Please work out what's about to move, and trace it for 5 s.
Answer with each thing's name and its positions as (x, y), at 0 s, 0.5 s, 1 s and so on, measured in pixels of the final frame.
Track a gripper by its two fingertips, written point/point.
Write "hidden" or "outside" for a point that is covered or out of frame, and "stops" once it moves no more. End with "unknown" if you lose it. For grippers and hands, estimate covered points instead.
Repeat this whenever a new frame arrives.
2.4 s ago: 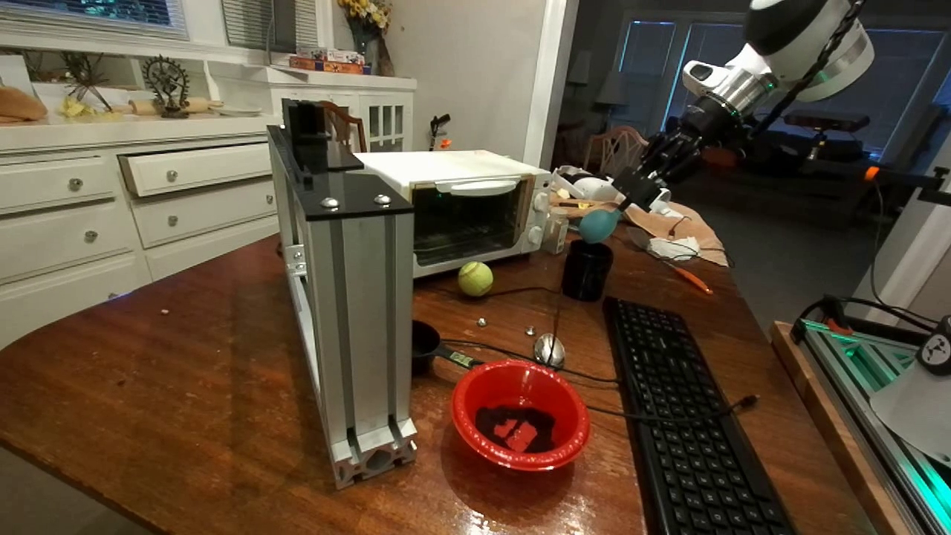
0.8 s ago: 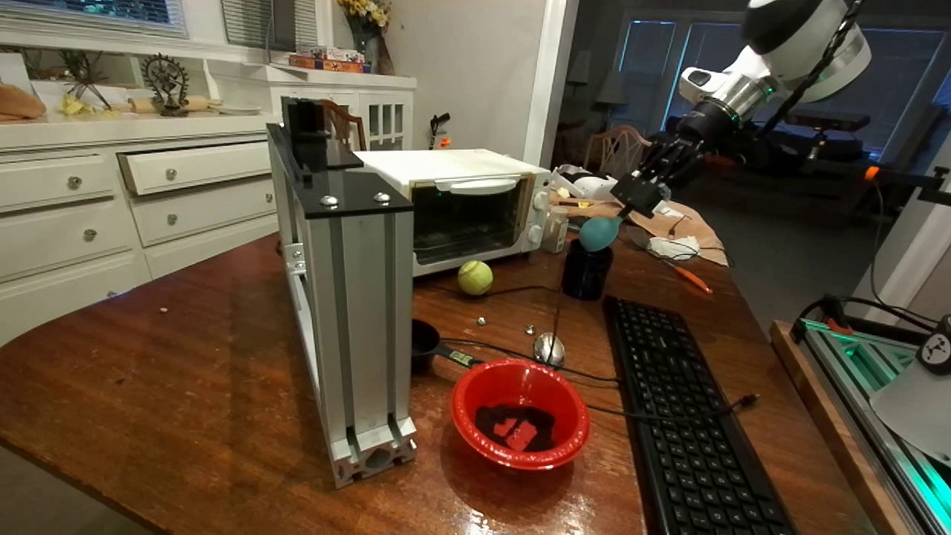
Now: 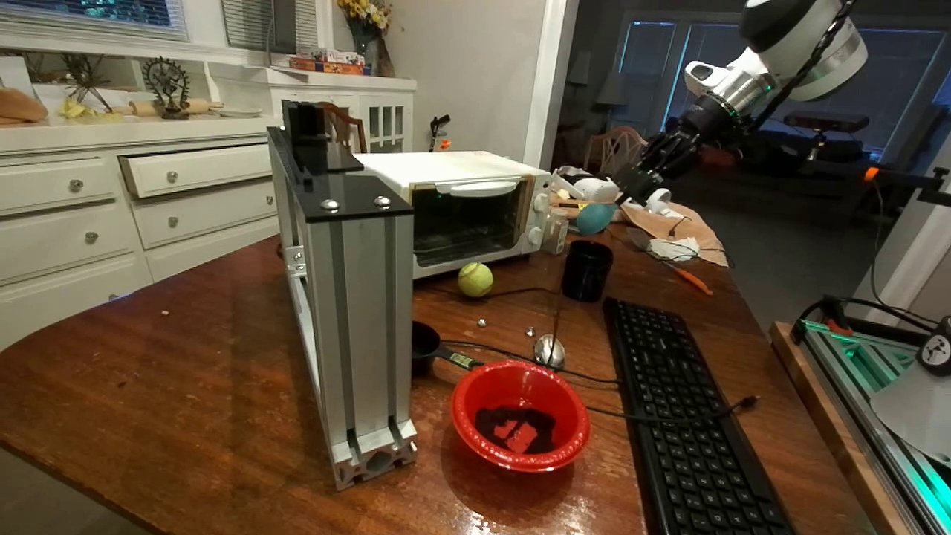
blue spoon with black block handle: (617, 198) (619, 200) (635, 190) (646, 187) (647, 187) (586, 191) (499, 187) (467, 183) (448, 176) (416, 171) (391, 176)
gripper: (630, 181)/(640, 189) (631, 183)/(641, 193) (643, 169)/(655, 181) (663, 152)/(681, 165) (659, 154)/(682, 170) (592, 151)/(612, 168) (502, 147)/(516, 164) (471, 143)/(483, 159) (457, 133)/(468, 149) (416, 134)/(427, 150) (394, 134)/(405, 149)

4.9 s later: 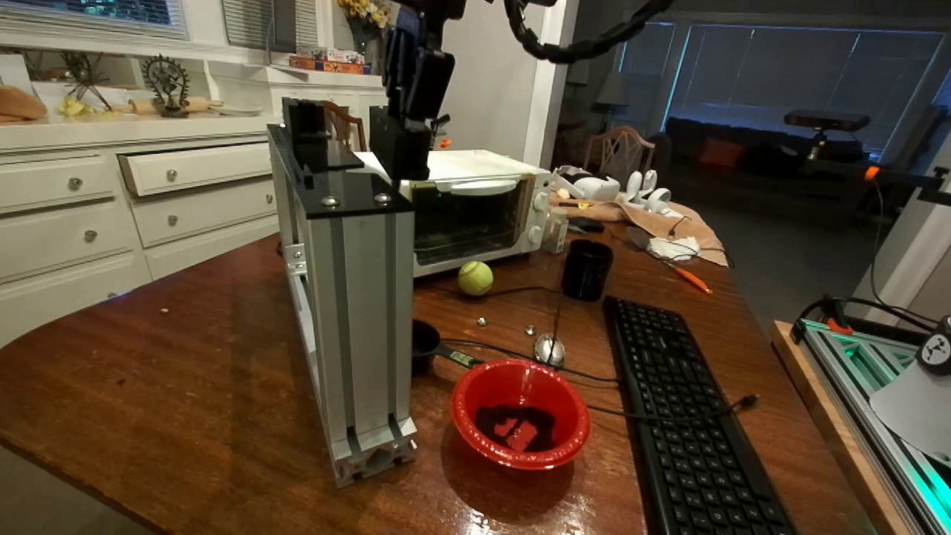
blue spoon with black block handle: (391, 177) (389, 168) (377, 176) (363, 178) (352, 181) (342, 182) (333, 183) stops
gripper: (395, 136)/(406, 151) (391, 125)/(401, 138) (378, 135)/(387, 148) (362, 136)/(371, 149) (350, 139)/(361, 151) (330, 140)/(341, 152) (322, 135)/(339, 152) (346, 104)/(367, 125) (403, 33)/(418, 44) (477, 62)/(468, 67) (526, 95)/(510, 106)

